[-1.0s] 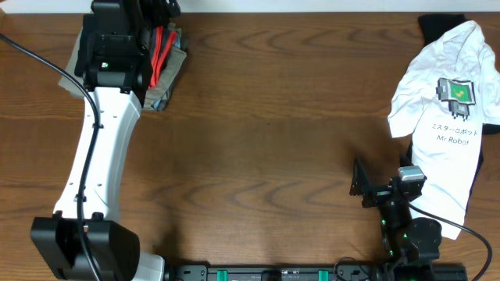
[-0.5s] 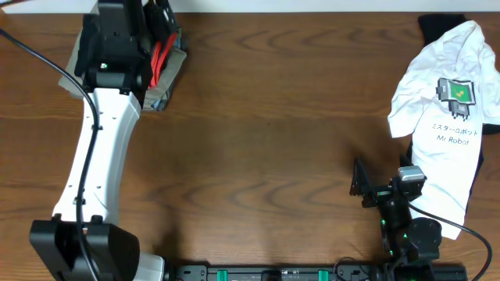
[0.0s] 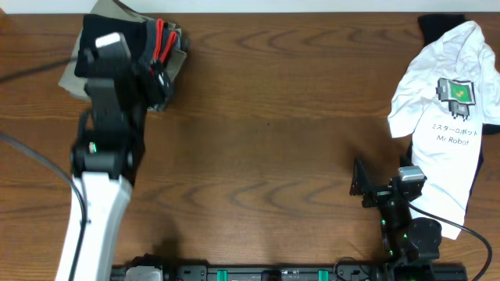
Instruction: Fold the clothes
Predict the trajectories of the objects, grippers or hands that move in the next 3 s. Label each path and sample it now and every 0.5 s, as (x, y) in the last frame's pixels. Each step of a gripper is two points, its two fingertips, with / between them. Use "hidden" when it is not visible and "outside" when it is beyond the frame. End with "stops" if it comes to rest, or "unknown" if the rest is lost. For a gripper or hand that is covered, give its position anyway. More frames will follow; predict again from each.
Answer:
robot's left gripper: (112, 79)/(155, 66) (121, 148)/(161, 135) (122, 165)/(160, 153) stops

